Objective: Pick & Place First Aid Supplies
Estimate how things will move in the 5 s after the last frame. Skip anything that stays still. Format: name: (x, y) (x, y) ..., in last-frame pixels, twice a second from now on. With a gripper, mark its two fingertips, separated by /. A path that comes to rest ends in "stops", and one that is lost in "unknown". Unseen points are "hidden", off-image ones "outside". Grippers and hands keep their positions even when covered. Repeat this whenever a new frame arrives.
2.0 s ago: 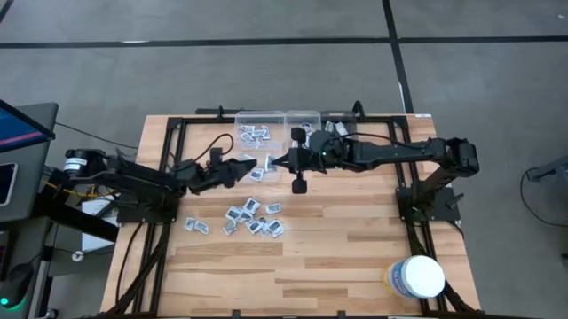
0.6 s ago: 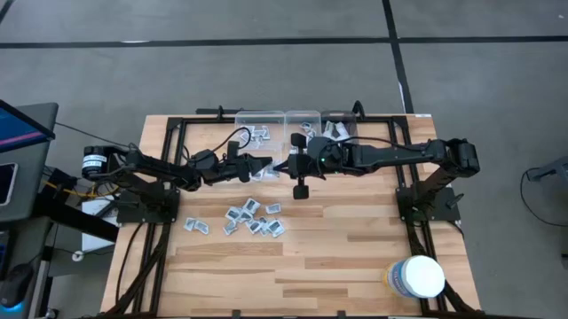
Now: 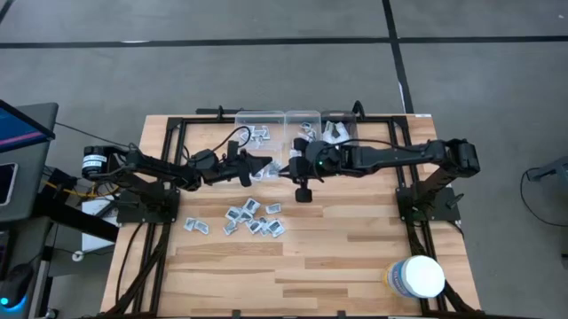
robot's left gripper: (272, 159)/(272, 159) (266, 160)/(266, 160) (262, 153)/(262, 154) (249, 159)/(252, 165) (225, 198)/(226, 205) (197, 230)/(197, 237) (204, 226)/(204, 234) (206, 229)/(206, 236) (209, 233)/(209, 234) (212, 234)/(212, 234) (218, 226)/(218, 226)
robot's right gripper: (279, 175)/(278, 174) (286, 190)/(286, 186) (288, 192)/(288, 188) (287, 193)/(287, 189) (285, 200)/(285, 196) (286, 200)/(286, 196) (286, 200)/(286, 196) (286, 201)/(286, 197) (279, 199)/(279, 195) (279, 206)/(278, 203) (285, 199)/(284, 196)

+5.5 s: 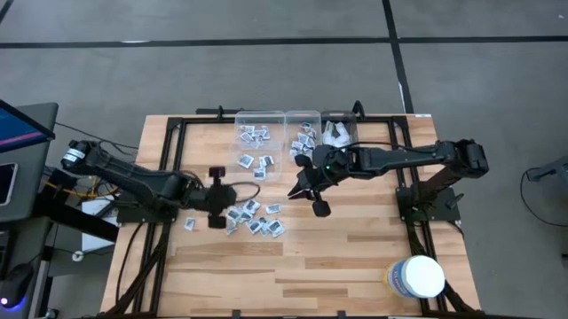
robot's left gripper: (236, 195)/(236, 196) (257, 134)/(257, 135) (261, 119)/(261, 120) (257, 121)/(259, 123) (248, 121)/(250, 124) (237, 138)/(240, 142) (235, 178)/(237, 182) (211, 208)/(212, 212) (190, 224)/(192, 228) (190, 218)/(192, 222) (187, 215)/(190, 219)
robot's right gripper: (290, 199)/(289, 197) (290, 200)/(290, 197) (288, 196)/(288, 194) (288, 194)/(288, 192) (288, 193)/(288, 191) (287, 188)/(287, 186) (288, 193)/(287, 190) (288, 202)/(288, 199) (290, 210)/(289, 207) stops

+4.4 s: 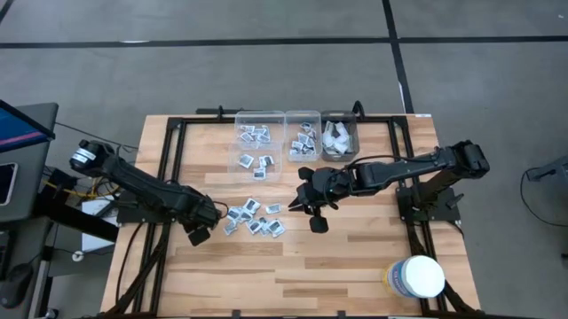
small white first aid packet: hidden (190, 224) (190, 224) (190, 224) hidden hidden hidden (239, 225) (251, 204) (252, 144) (254, 122)
robot's left gripper: (189, 221)/(191, 225) (188, 214)/(190, 217) (188, 217)/(190, 221) (186, 218)/(189, 221) (187, 221)/(188, 223) (196, 224)/(196, 224) (236, 224)/(236, 225) (245, 225)/(245, 225) (254, 208)/(254, 208) (253, 131)/(254, 132) (255, 117)/(255, 118)

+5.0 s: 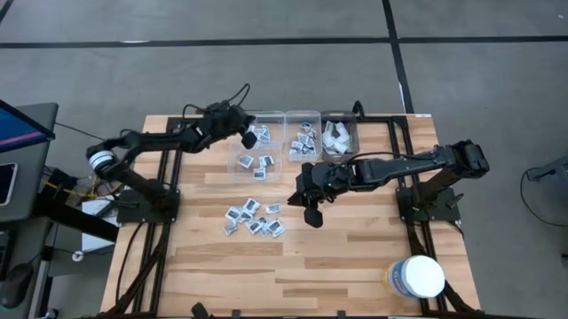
small white first aid packet: (254, 122) (257, 131) (259, 139) stops
small white first aid packet: (230, 228) (230, 228) (230, 228) (230, 228) (230, 228) (230, 228) (230, 228) (230, 228) (229, 228) (230, 225) (235, 212)
robot's left gripper: (255, 117)/(255, 118) (257, 118)/(258, 119) (251, 116)/(254, 119) (254, 147)/(256, 152) (250, 189)/(250, 195) (232, 219)/(233, 225) (228, 226)/(229, 231) (225, 224)/(226, 229) (225, 227)/(226, 231) (227, 230)/(227, 230) (235, 212)/(235, 212)
robot's right gripper: (289, 204)/(288, 202) (287, 195)/(288, 193) (286, 185)/(286, 183) (273, 187)/(273, 185) (276, 190)/(276, 188) (282, 193)/(282, 191) stops

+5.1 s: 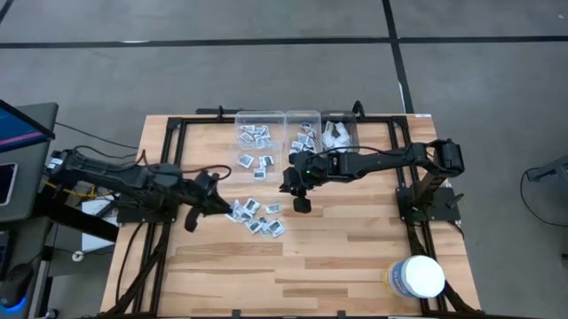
small white first aid packet: (234, 209) (232, 210) (248, 180) (256, 151) (259, 159) stops
robot's left gripper: (234, 210)/(233, 211) (232, 213)/(231, 213) (248, 201)/(248, 202) (255, 152)/(255, 153) (256, 155)/(258, 158) (258, 170)/(260, 176) (253, 186)/(254, 192) (253, 187)/(254, 193) (253, 187)/(254, 193) (253, 187)/(254, 193) (256, 191)/(255, 198)
robot's right gripper: (280, 192)/(280, 189) (275, 194)/(274, 191) (291, 184)/(291, 184) (296, 184)/(296, 184) (299, 187)/(299, 187) (291, 200)/(291, 200) (280, 203)/(279, 201) (277, 216)/(275, 207) (280, 213)/(279, 210) (276, 206)/(276, 206) (270, 203)/(270, 203)

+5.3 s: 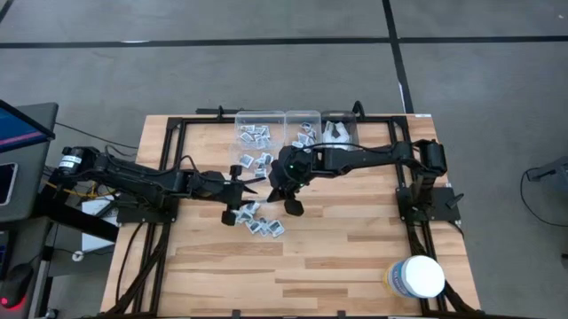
small white first aid packet: (264, 202) (262, 198) (269, 206) (276, 220) (268, 228) (264, 230) (263, 229) (263, 228) (263, 226) (258, 222) (253, 218)
robot's left gripper: (257, 194)/(256, 201) (262, 197)/(260, 204) (262, 198)/(261, 205) (257, 203)/(254, 210) (250, 218)/(247, 224) (245, 219)/(242, 225) (245, 219)/(242, 225) (245, 219)/(242, 225) (245, 219)/(242, 225) (247, 216)/(244, 222) (249, 214)/(247, 220)
robot's right gripper: (268, 202)/(268, 202) (265, 197)/(265, 197) (272, 206)/(272, 206) (278, 220)/(275, 214) (273, 240)/(268, 233) (267, 234)/(264, 226) (270, 238)/(267, 231) (269, 233)/(267, 227) (271, 229)/(270, 224) (268, 217)/(268, 217) (262, 213)/(262, 213)

